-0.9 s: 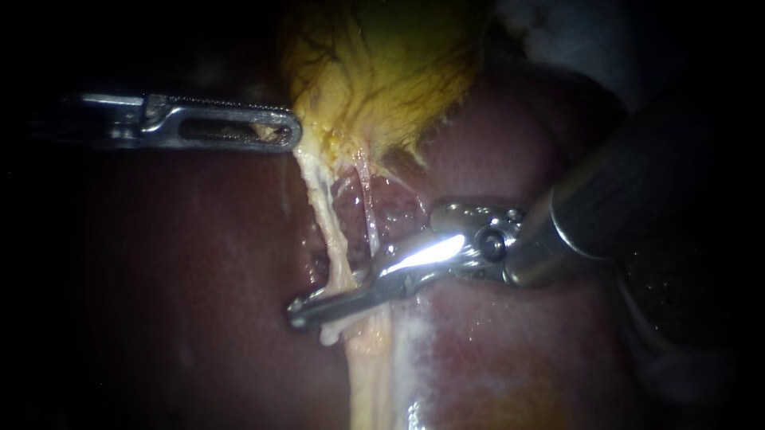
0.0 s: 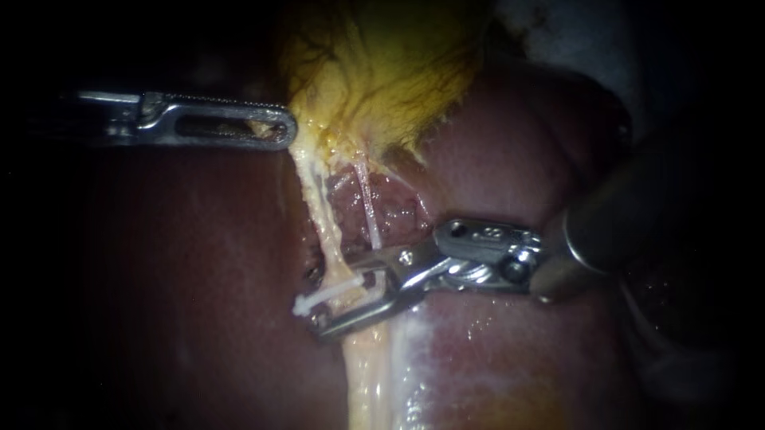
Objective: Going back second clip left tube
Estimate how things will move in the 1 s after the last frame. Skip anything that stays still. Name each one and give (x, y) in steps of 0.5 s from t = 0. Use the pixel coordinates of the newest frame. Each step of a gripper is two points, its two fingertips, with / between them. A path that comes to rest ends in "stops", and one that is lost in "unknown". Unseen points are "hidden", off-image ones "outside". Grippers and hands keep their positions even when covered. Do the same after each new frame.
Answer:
right gripper: (325, 270)/(320, 333) (417, 223)/(424, 300) (454, 215)/(459, 293)

